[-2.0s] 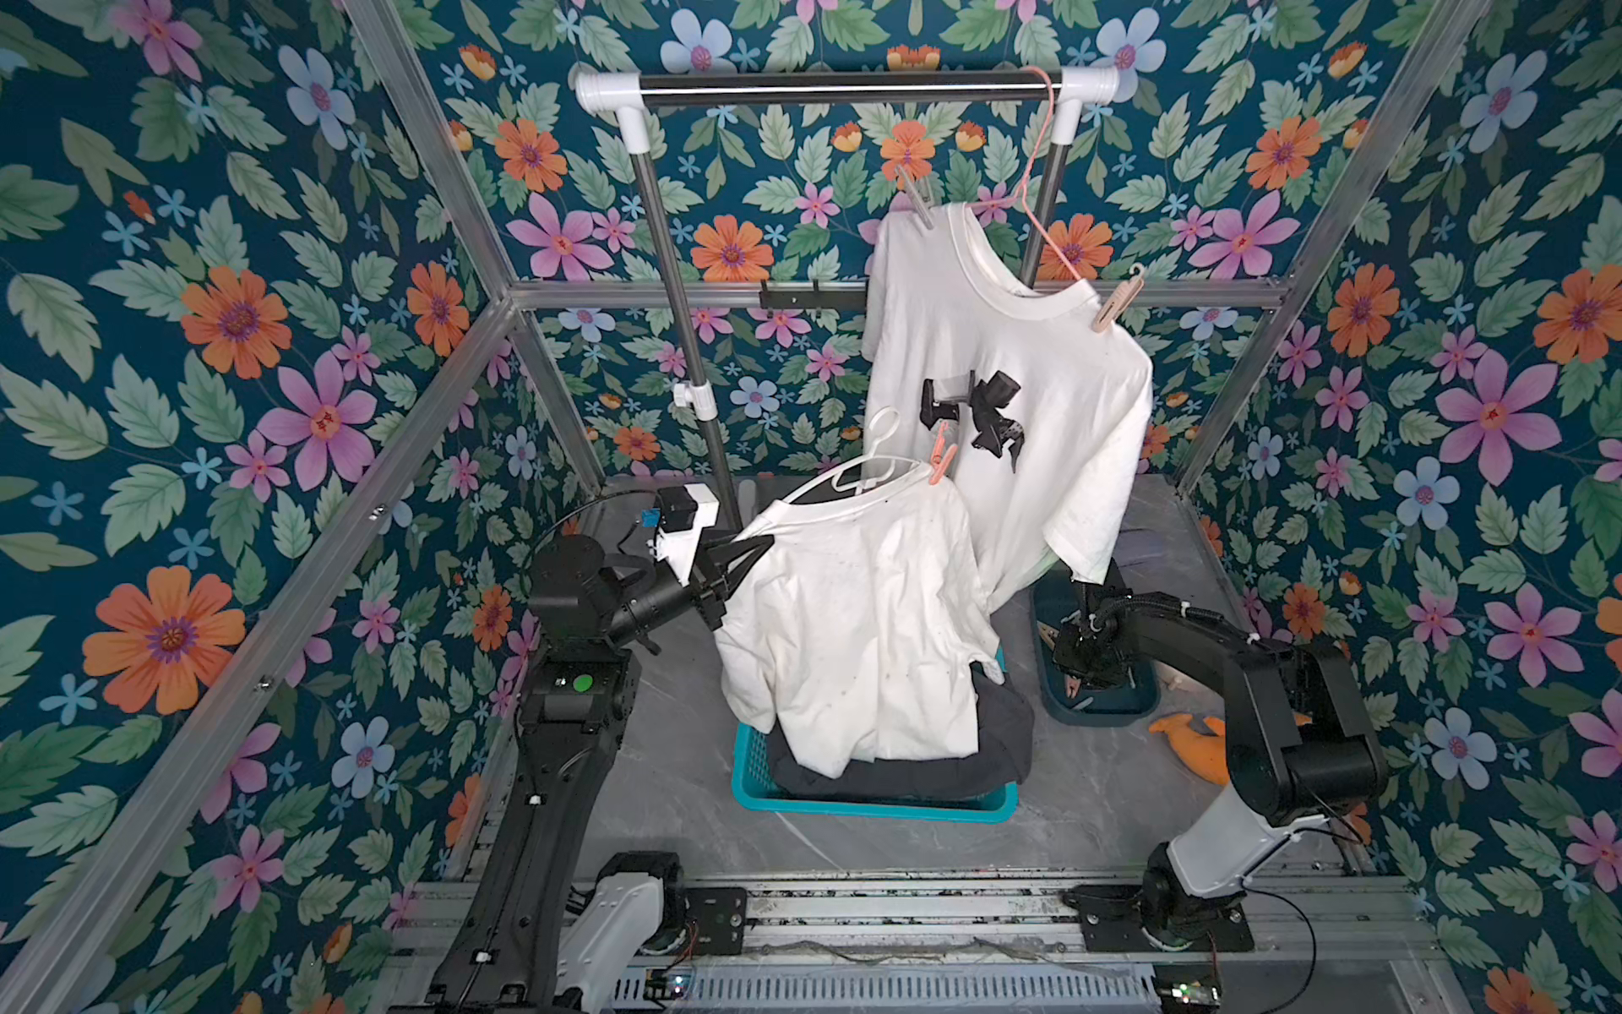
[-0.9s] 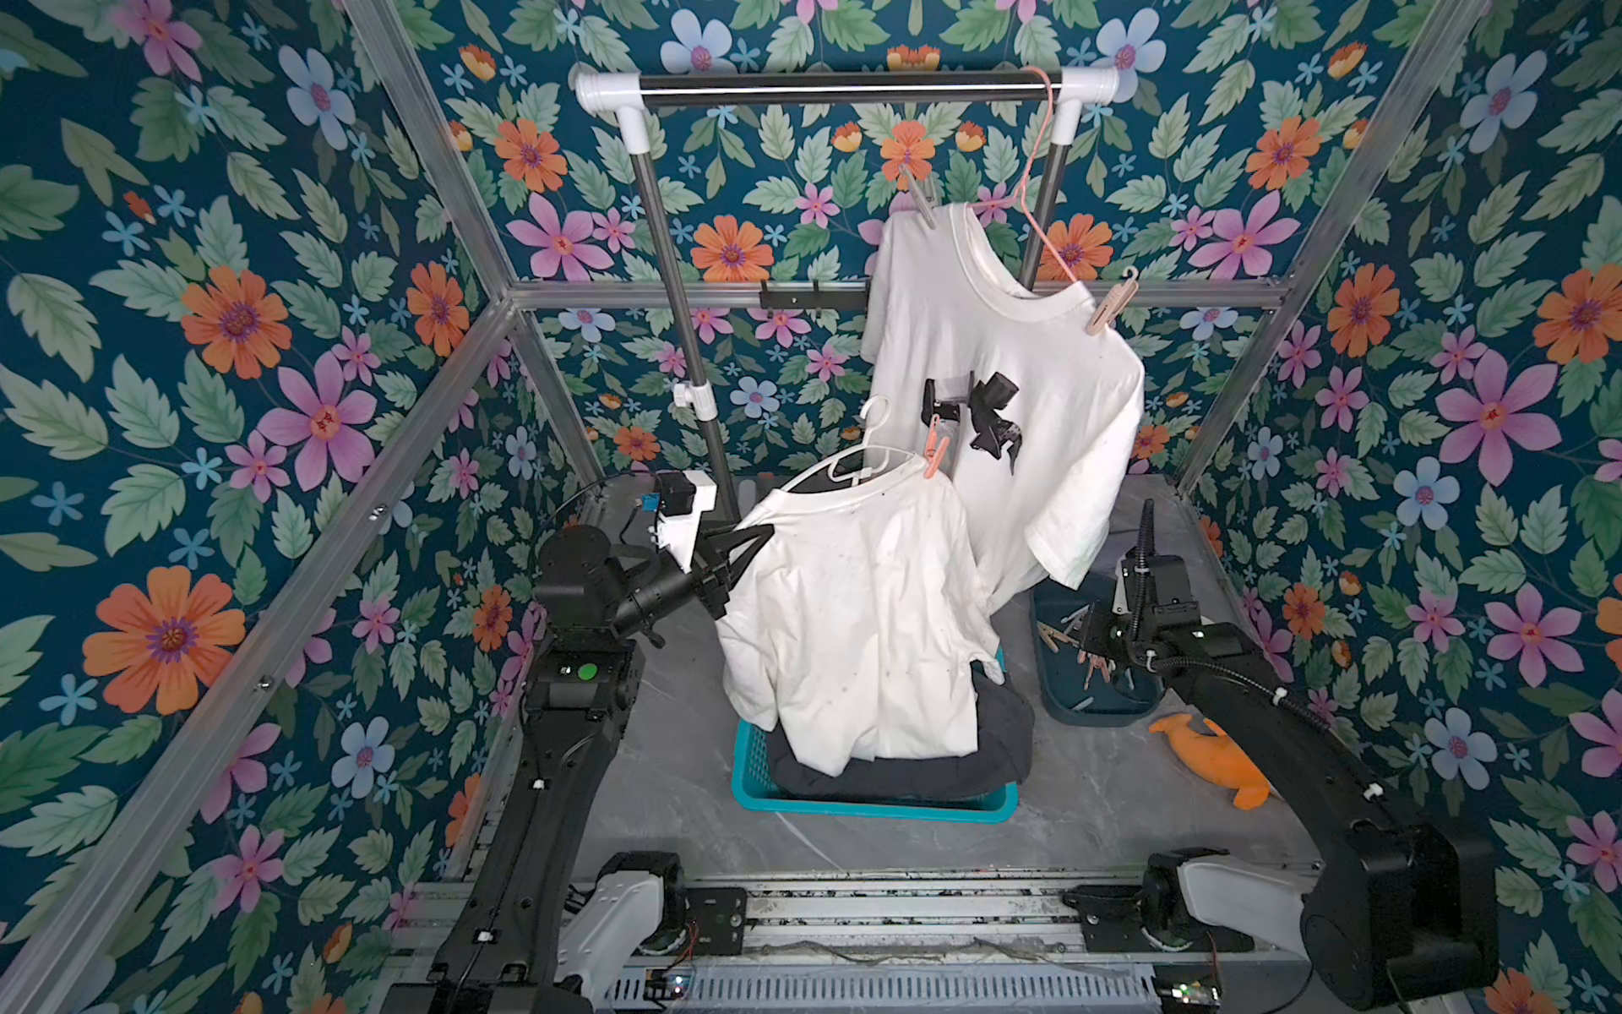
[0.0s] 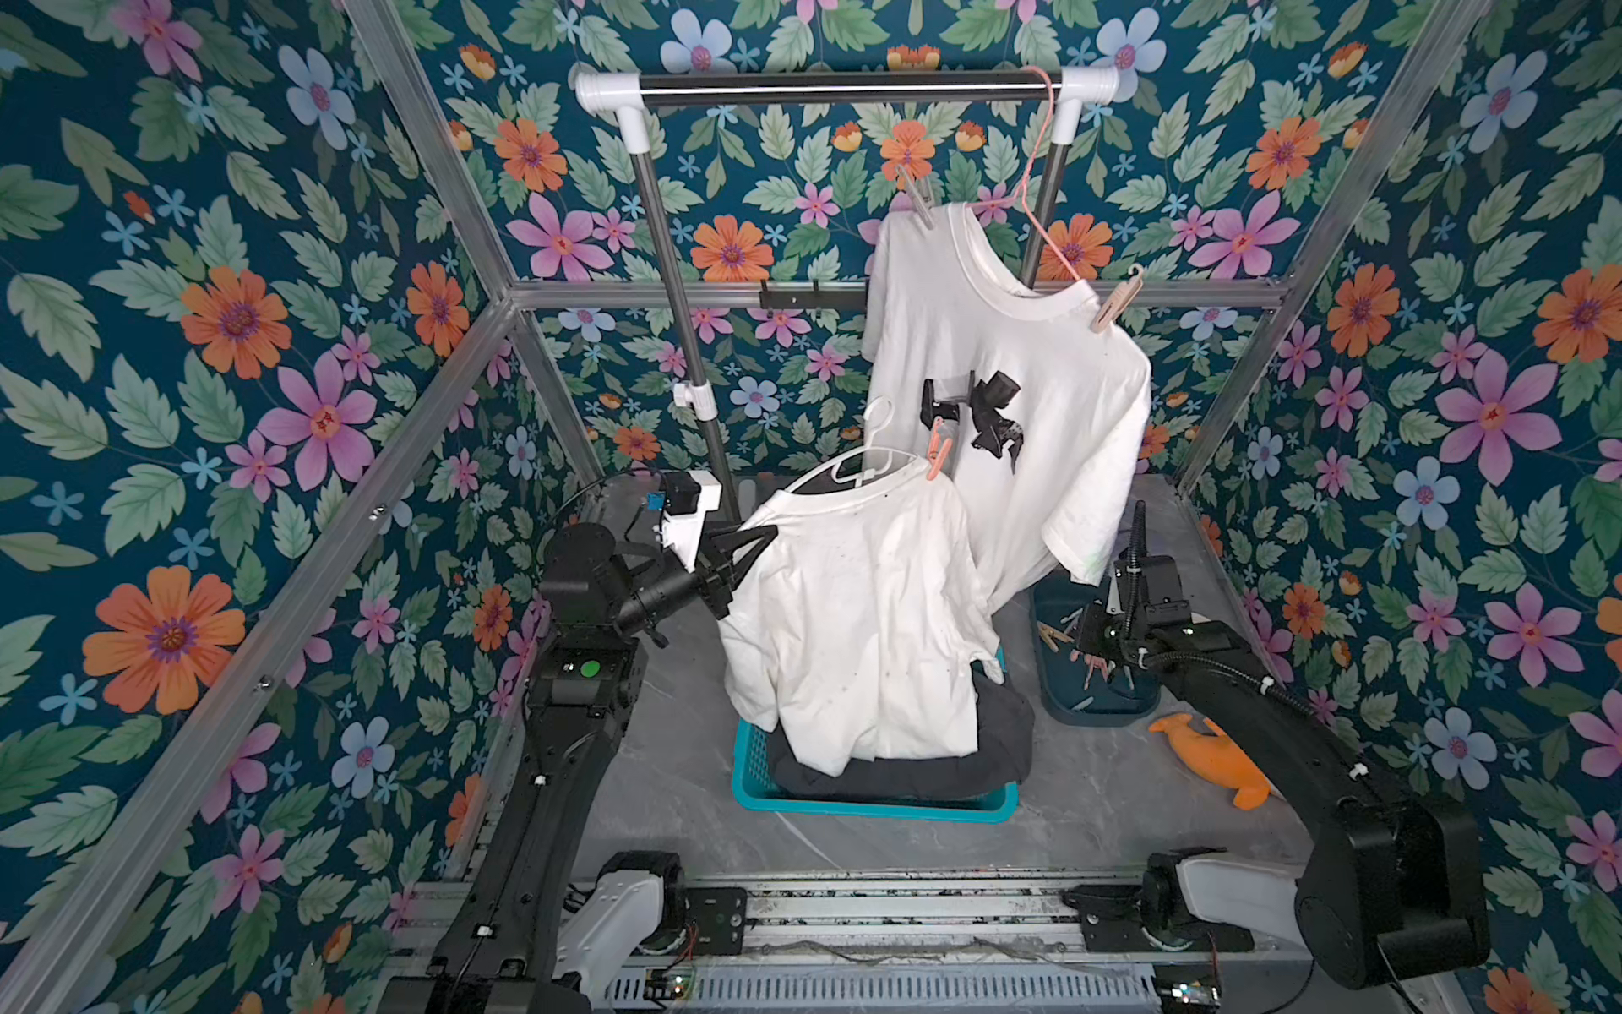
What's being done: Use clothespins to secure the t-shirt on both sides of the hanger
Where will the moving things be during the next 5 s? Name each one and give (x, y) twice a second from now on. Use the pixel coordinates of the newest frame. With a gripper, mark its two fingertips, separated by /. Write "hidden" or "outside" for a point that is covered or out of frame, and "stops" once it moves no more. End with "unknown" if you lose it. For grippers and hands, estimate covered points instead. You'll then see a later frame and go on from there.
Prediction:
white t-shirt: (859, 619) (866, 623) (871, 626) (875, 633) (880, 641) stops
white plastic hanger: (852, 474) (871, 480) (885, 484) (905, 498) (926, 515) (945, 540) (951, 547) (952, 552) (951, 554) (950, 560) (931, 539)
pink clothespin: (938, 451) (950, 460) (955, 463) hidden hidden (1037, 550) (1046, 566) (1048, 574) (1045, 575) (1042, 587) (1023, 558)
pink clothespin: (1080, 651) (1073, 624) (1046, 590) (1005, 566) (962, 544) (920, 522) (891, 524) (877, 531) (873, 541) (874, 552) (846, 532)
robot's left gripper: (772, 524)/(775, 527) (794, 529)/(796, 532) (816, 536)/(819, 539) (823, 537)/(826, 540) (850, 544)/(852, 547) (867, 558)/(868, 561) stops
robot's right gripper: (1087, 630)/(1091, 631) (1088, 601)/(1092, 601) (1057, 568)/(1062, 568) (1013, 548)/(1017, 547) (976, 520)/(979, 518) (924, 496)/(925, 493) (891, 499)/(892, 496) (873, 500)/(874, 497) (867, 519)/(868, 516) (869, 530)/(871, 522) (878, 547)/(891, 495)

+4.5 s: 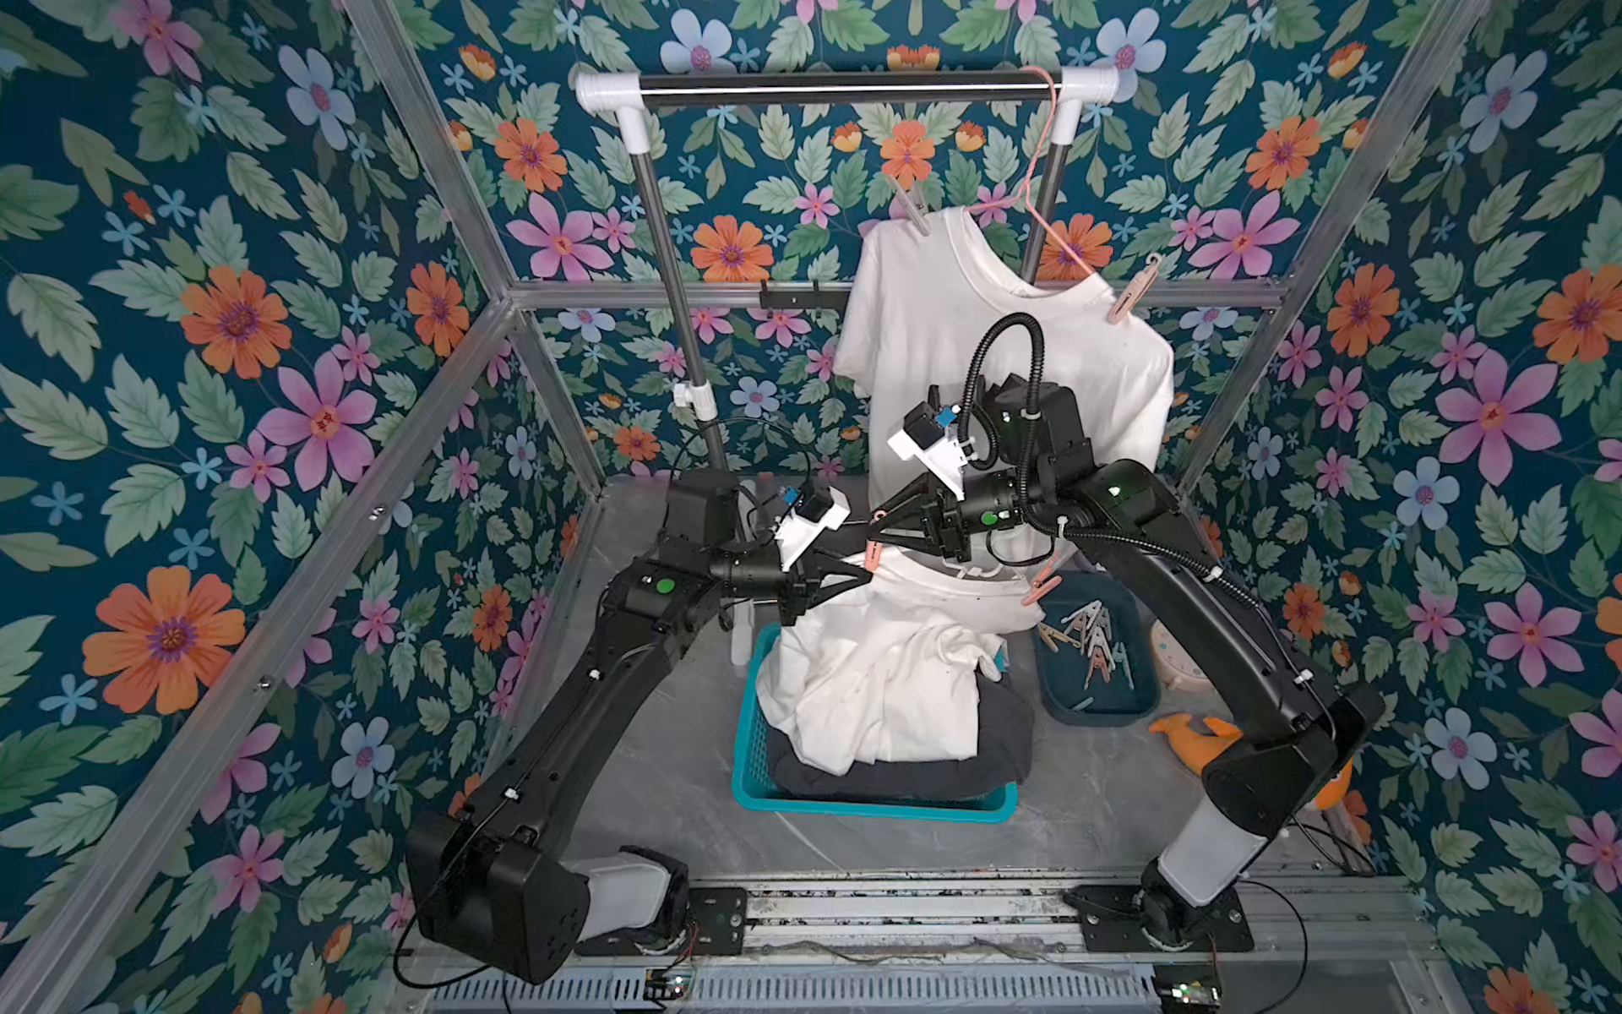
white t-shirt: (887, 659) (882, 648) (876, 637) (871, 634) (873, 634) (877, 631) (877, 628) (880, 623) (883, 617) (900, 593) (922, 558)
white plastic hanger: (950, 560) (930, 537) (909, 515) (899, 504) (902, 504) (907, 502) (907, 499) (902, 489) (900, 480) (912, 444) (934, 389)
pink clothespin: (1042, 588) (1022, 556) (1003, 523) (1001, 512) (1014, 521) (1019, 522) (1021, 522) (1019, 514) (1022, 507) (1028, 472) (1041, 422)
pink clothespin: (874, 553) (844, 531) (814, 509) (792, 502) (787, 499) (791, 492) (790, 489) (785, 478) (779, 464) (801, 426) (836, 362)
robot's left gripper: (870, 570)/(871, 574) (869, 570)/(870, 573) (824, 543)/(825, 547) (799, 533)/(800, 536) (799, 534)/(800, 538) (801, 529)/(802, 532) (802, 527)/(802, 530) (801, 522)/(802, 525) (796, 502)/(807, 550) (741, 480)/(785, 518) (729, 489)/(776, 520)
robot's right gripper: (869, 532)/(871, 521) (882, 546)/(895, 493) (968, 540)/(994, 496) (996, 571)/(1029, 544) (1018, 570)/(1043, 541) (1015, 555)/(1019, 529) (1008, 561)/(1008, 548) (1008, 557)/(1008, 556) (1013, 551)/(1014, 548) (1022, 518)/(1024, 517) (1034, 475)/(1038, 473)

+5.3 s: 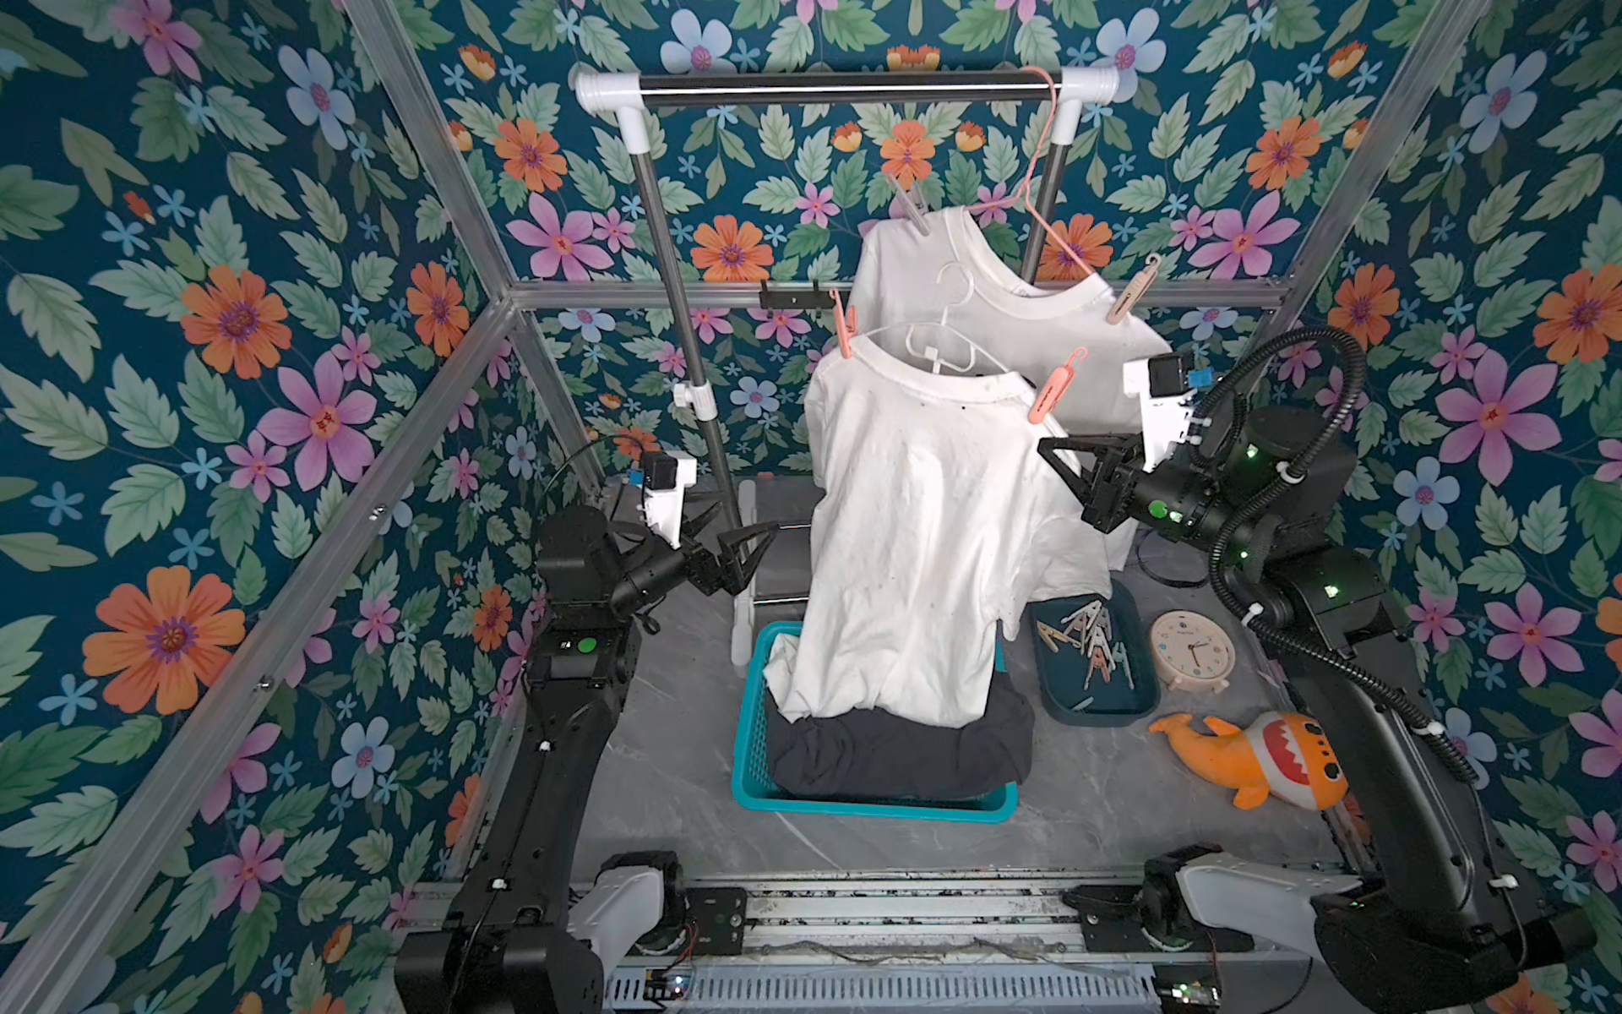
white t-shirt: (930, 535) (928, 469) (921, 437) (914, 415) (908, 409) (909, 402) (913, 395) (919, 389) stops
white plastic hanger: (940, 355) (945, 251) (943, 194) (939, 162) (932, 151) (932, 150) (935, 150) (943, 152) (951, 157) stops
pink clothespin: (1052, 390) (1064, 304) (1064, 245) (1056, 217) (1052, 203) (1040, 205) (1029, 206) (1028, 209) (1025, 219) (1021, 228) (1016, 236)
pink clothespin: (841, 324) (836, 228) (838, 169) (837, 135) (828, 127) (836, 124) (849, 120) (860, 119) (876, 119) stops
robot's right gripper: (1044, 442)/(1047, 440) (1050, 363)/(1054, 361) (1047, 305)/(1051, 304) (1041, 273)/(1046, 271) (1040, 260)/(1044, 259) (1025, 266)/(1031, 265) (1018, 268)/(1024, 266) (1026, 266)/(1033, 264) (1021, 263)/(1028, 261) (1014, 285)/(1020, 284) (997, 293)/(1002, 291)

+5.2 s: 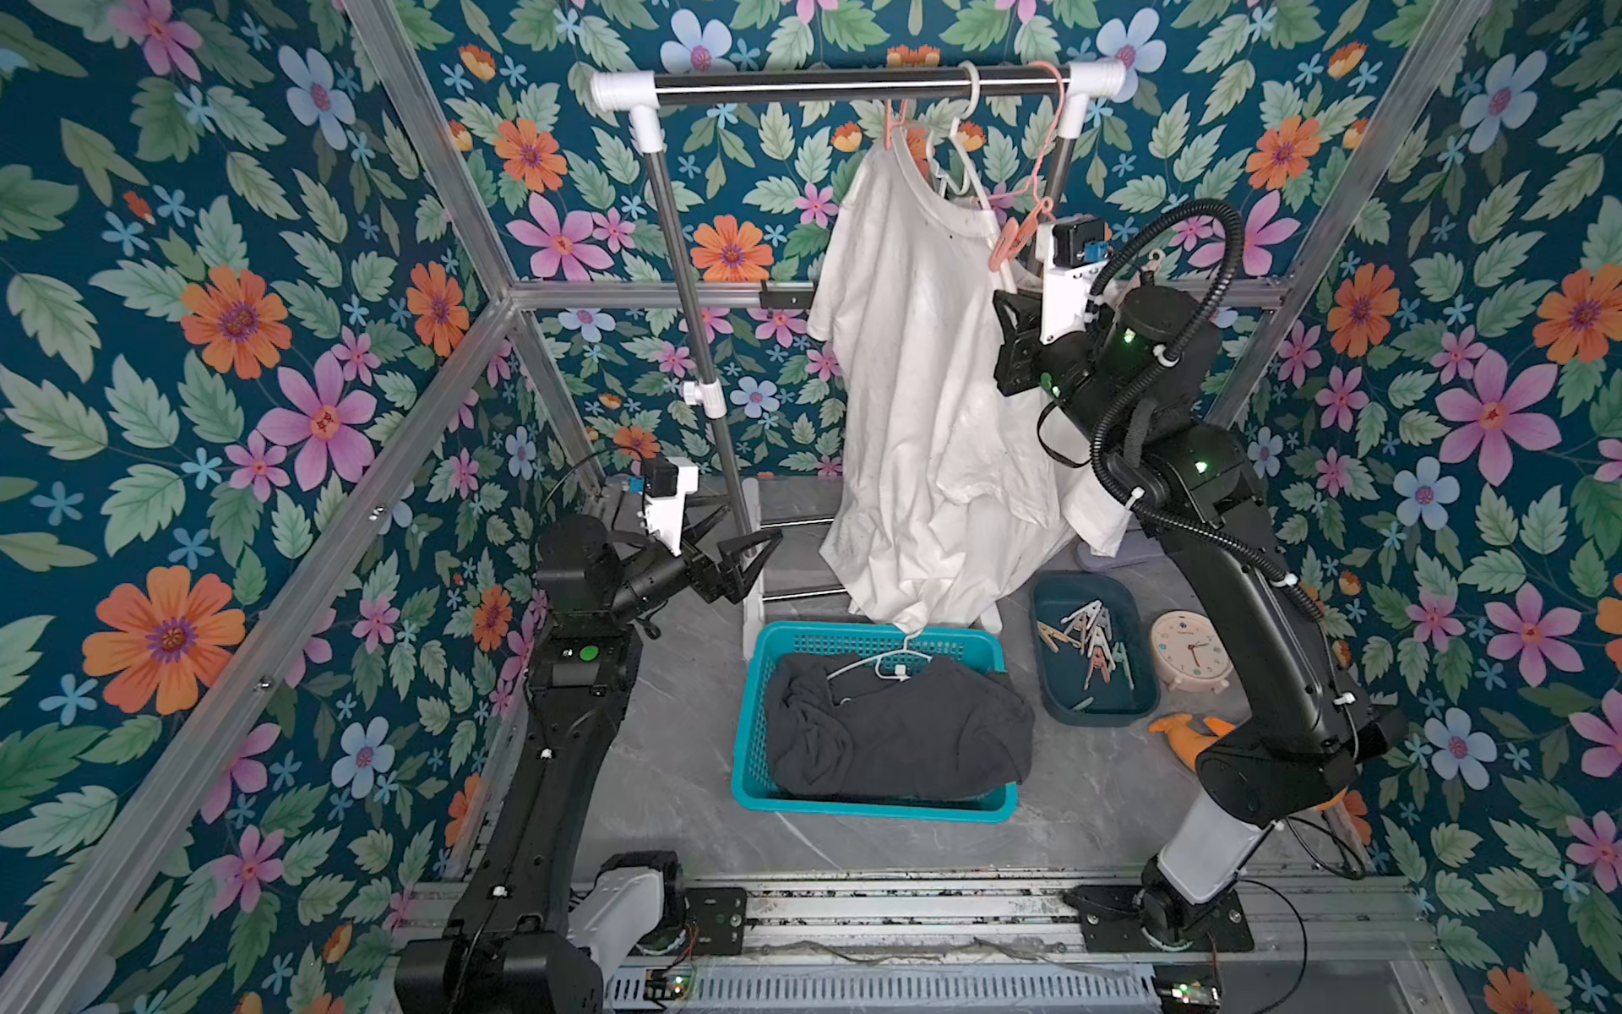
white plastic hanger: (895, 672) (895, 672) (895, 672) (895, 672) (895, 672) (895, 672) (895, 672) (896, 670) (904, 662) (911, 653) (919, 634)
robot's left gripper: (735, 499)/(779, 531) (737, 498)/(780, 531) (749, 518)/(790, 546) (777, 537)/(817, 564) (775, 553)/(817, 577) (772, 562)/(815, 585) (774, 566)/(817, 589) (775, 567)/(817, 591) (777, 560)/(818, 583) (785, 563)/(817, 583) (794, 579)/(820, 606)
robot's right gripper: (998, 297)/(1004, 295) (971, 315)/(1034, 291) (1025, 393)/(1111, 357) (1033, 545)/(1105, 515) (984, 638)/(1032, 615) (950, 675)/(982, 658) (940, 672)/(959, 662) (936, 681)/(944, 677) (956, 675)/(958, 674) (962, 670)/(964, 668) (977, 656)/(979, 654)

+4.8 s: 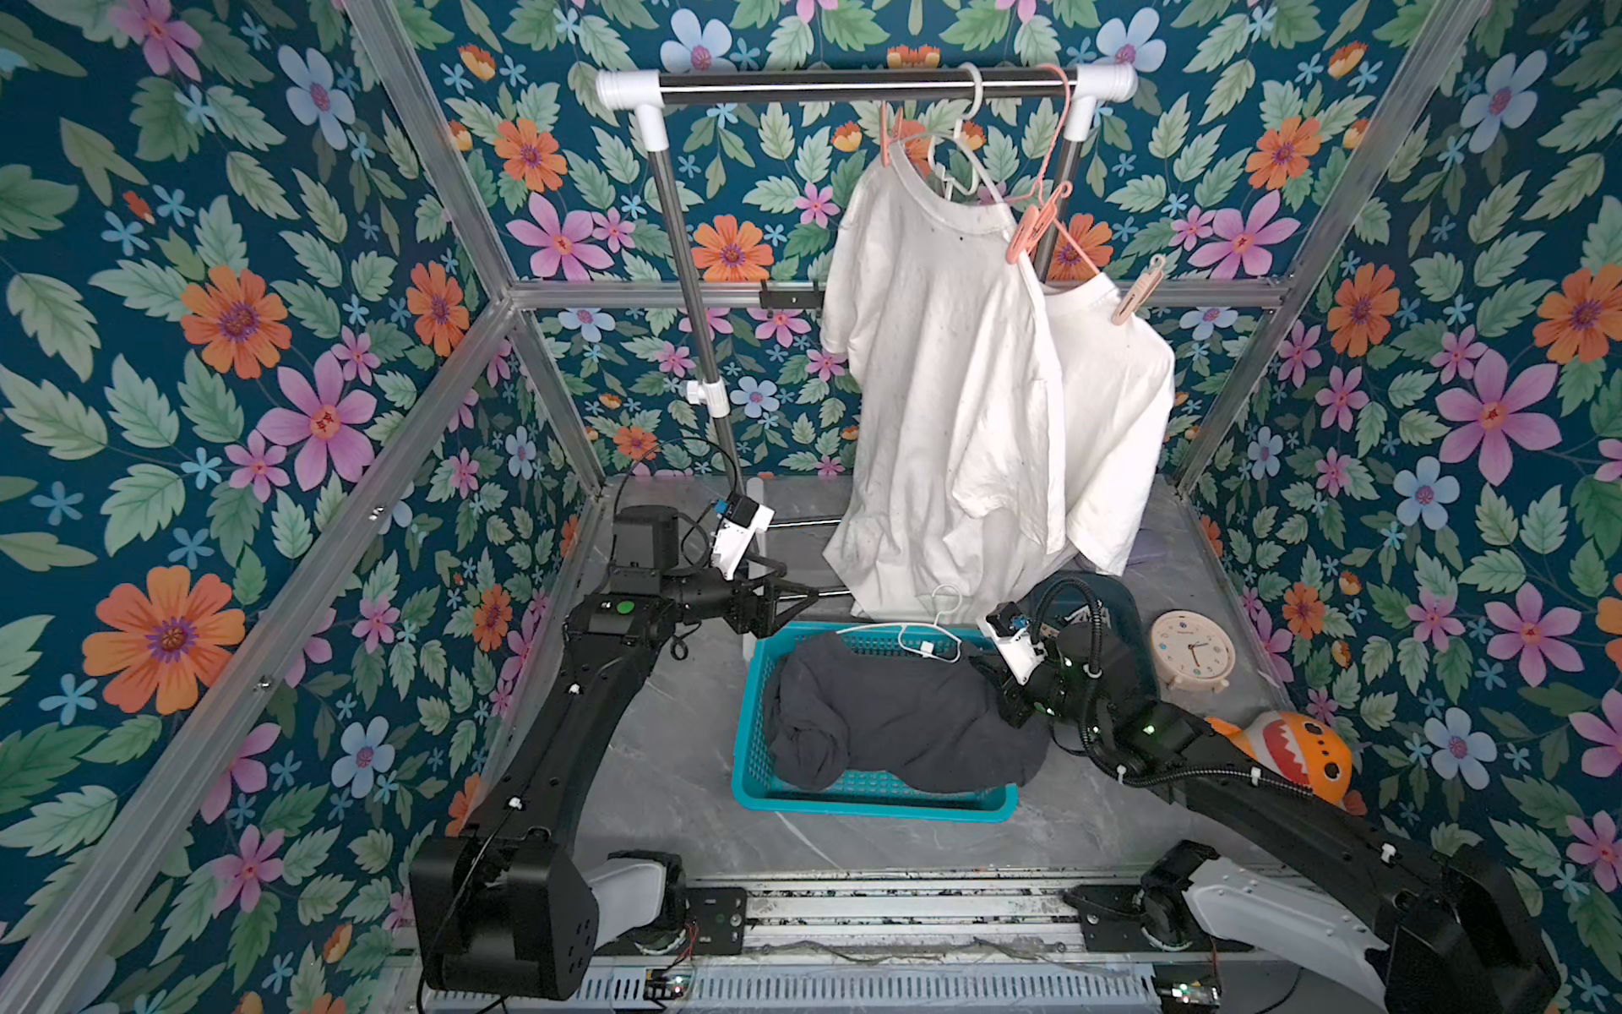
dark gray t-shirt: (905, 712) (907, 697) (910, 695) (912, 689) stops
white plastic hanger: (915, 644) (925, 619) (925, 613) (921, 604) (920, 593) stops
robot's left gripper: (790, 569)/(818, 594) (802, 577)/(822, 603) (812, 586)/(824, 617) (825, 587)/(831, 615) (832, 601)/(837, 621) (834, 595)/(838, 612) (839, 600)/(842, 614) (839, 601)/(840, 604) (836, 599)/(837, 602) (840, 602)/(841, 606) (849, 600)/(850, 604)
robot's right gripper: (971, 661)/(973, 659) (983, 642)/(985, 640) (987, 633)/(989, 631) (986, 622)/(987, 620) (985, 606)/(987, 604) (981, 605)/(983, 603) (984, 603)/(985, 601) (975, 619)/(1008, 580) (991, 598)/(1021, 563) (955, 579)/(962, 562) (952, 578)/(954, 572)

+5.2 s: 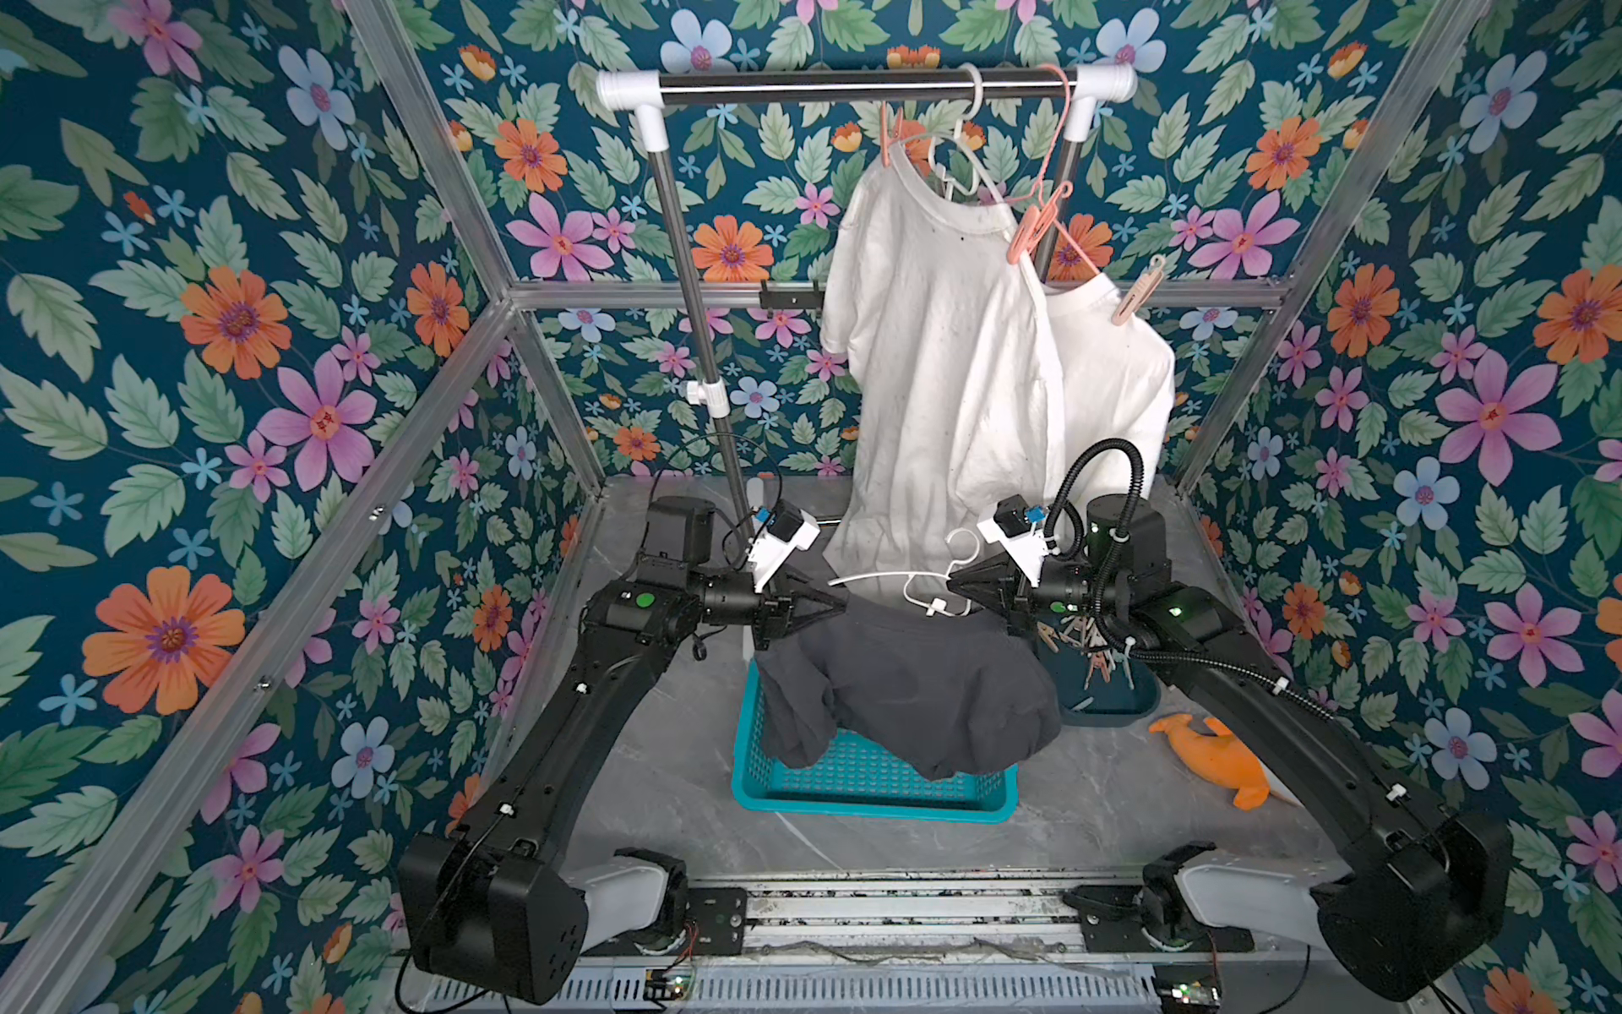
white plastic hanger: (922, 588) (928, 583) (935, 570) (937, 563) (931, 567) (901, 560) (887, 558) stops
robot's right gripper: (947, 583)/(948, 580) (952, 576)/(953, 573) (957, 564)/(958, 562) (957, 557)/(959, 555) (945, 580)/(984, 522) (998, 591)/(1046, 542) (1067, 595)/(1118, 596) (1082, 635)/(1127, 653) (1089, 655)/(1134, 680) (1071, 655)/(1111, 678) (1039, 643)/(1076, 664)

